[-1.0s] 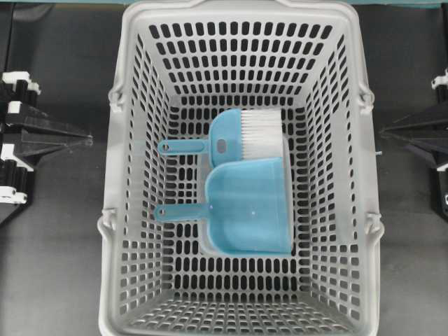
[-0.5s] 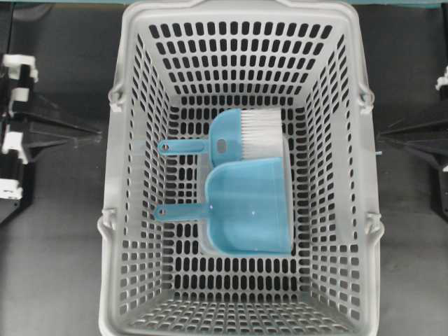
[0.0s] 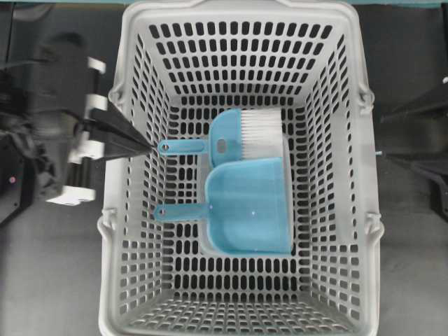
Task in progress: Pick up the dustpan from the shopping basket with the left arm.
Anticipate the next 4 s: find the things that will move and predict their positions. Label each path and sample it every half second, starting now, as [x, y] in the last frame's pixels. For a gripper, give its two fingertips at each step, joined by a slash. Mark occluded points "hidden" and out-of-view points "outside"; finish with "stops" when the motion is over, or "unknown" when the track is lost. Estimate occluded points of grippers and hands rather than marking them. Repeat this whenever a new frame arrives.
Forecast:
blue dustpan: [242, 207] [242, 207] [242, 207] [241, 207] [240, 208] [246, 199] [256, 174] [260, 174] [263, 173]
robot's left gripper: [152, 146]/[151, 151] [192, 143]/[189, 197] [208, 179]/[206, 233] [189, 184]/[187, 234] [192, 201]/[192, 220] [198, 192]/[197, 212] [199, 171]/[199, 194] [200, 169]/[199, 192] [203, 168]/[202, 191]
robot's right gripper: [401, 161]/[399, 110] [405, 167]/[402, 103] [416, 165]/[412, 101] stops

